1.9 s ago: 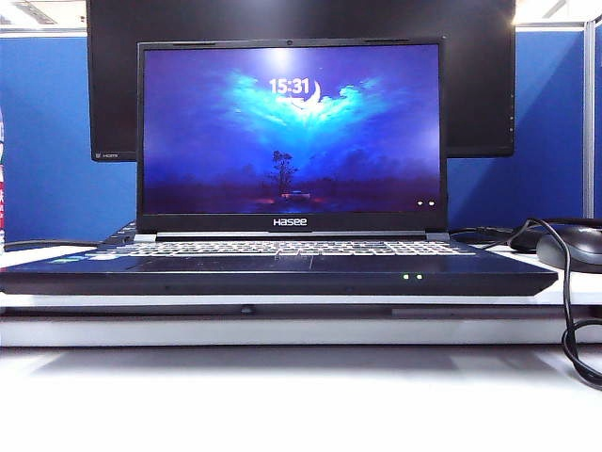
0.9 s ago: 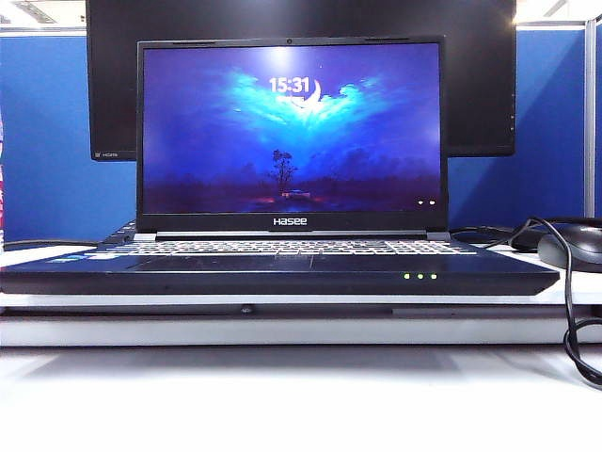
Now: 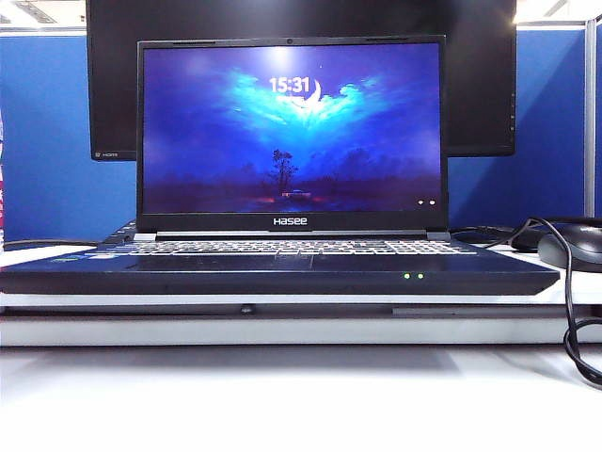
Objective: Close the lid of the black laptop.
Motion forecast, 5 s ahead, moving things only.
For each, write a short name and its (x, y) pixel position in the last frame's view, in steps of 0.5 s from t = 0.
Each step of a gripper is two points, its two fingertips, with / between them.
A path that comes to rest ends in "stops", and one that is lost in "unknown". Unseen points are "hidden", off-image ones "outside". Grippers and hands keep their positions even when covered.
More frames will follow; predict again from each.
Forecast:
black laptop: (286, 173) (286, 173) (286, 173) (286, 173) (286, 173) (286, 173) (285, 171) (283, 163) (281, 158) (281, 159) (281, 163)
robot's left gripper: outside (272, 78)/(272, 78) (165, 243)/(165, 243) (149, 285)/(149, 285) (146, 288)/(146, 288) (145, 295)/(146, 295) (148, 294)/(148, 294) (150, 293)/(150, 293) (153, 292)/(153, 292) stops
robot's right gripper: outside outside outside (359, 24)/(359, 24) (372, 40)/(372, 40) (373, 42)/(373, 42) (376, 42)/(376, 42) (368, 37)/(368, 37) (386, 70)/(386, 70) (339, 40)/(339, 40) (312, 33)/(312, 33)

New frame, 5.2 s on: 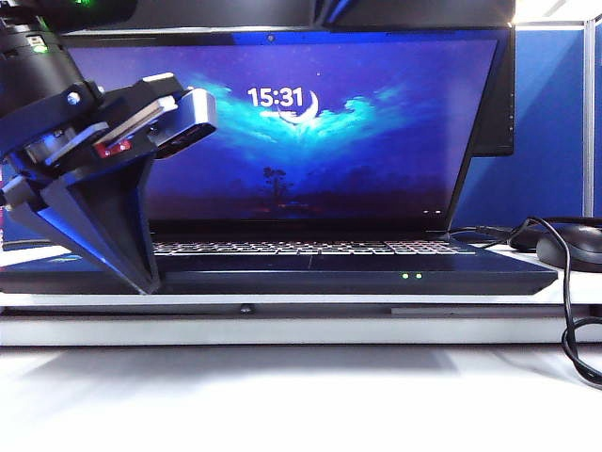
black laptop: (280, 165) (279, 176) (279, 176) (279, 177) (279, 180) (279, 189) (278, 205) (278, 208) (278, 231) (278, 265) (278, 265)
robot's left gripper: (155, 291)/(155, 291) (156, 291)/(156, 291) (224, 232)/(225, 232) outside outside outside (129, 54)/(129, 54) (138, 148)/(139, 148) (122, 175)/(122, 175) (124, 177)/(125, 177) (157, 149)/(157, 149)
robot's right gripper: (313, 38)/(313, 38) (330, 76)/(330, 76) (326, 76)/(326, 76) (327, 77)/(327, 77) (335, 79)/(335, 79) (357, 102)/(357, 102) (355, 139)/(355, 139) (355, 140)/(355, 140) (371, 174)/(371, 174) (372, 192)/(372, 192) (321, 129)/(321, 129)

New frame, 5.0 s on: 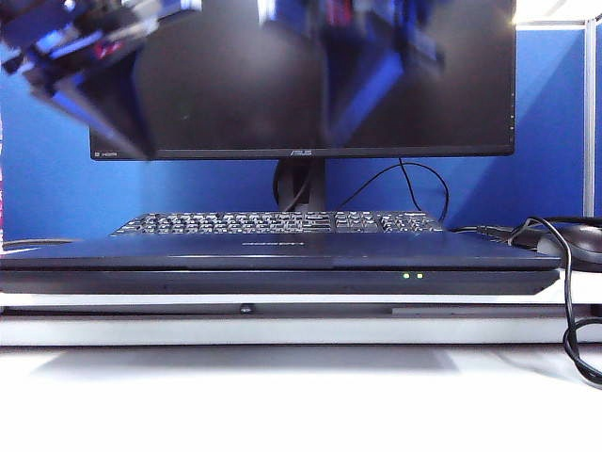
robot's left gripper: (156, 154)/(156, 154) outside outside outside outside outside outside outside outside outside outside
robot's right gripper: (323, 139)/(323, 139) outside outside outside outside outside outside outside outside outside outside

